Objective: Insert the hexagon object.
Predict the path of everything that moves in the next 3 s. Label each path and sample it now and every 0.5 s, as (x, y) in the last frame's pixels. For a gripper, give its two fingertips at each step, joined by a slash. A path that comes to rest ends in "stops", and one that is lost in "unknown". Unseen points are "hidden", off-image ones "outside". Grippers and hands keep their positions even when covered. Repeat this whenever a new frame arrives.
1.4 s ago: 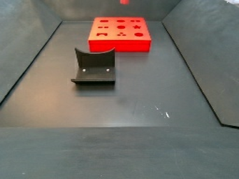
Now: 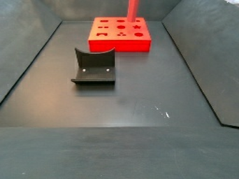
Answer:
red hexagon peg: (133, 4) (137, 7) (140, 10) (141, 13) (142, 16) (141, 21) (141, 24)
robot gripper: outside outside outside (139, 6)/(147, 6) (138, 9)/(147, 9) (137, 14)/(148, 13) (137, 17)/(148, 16)

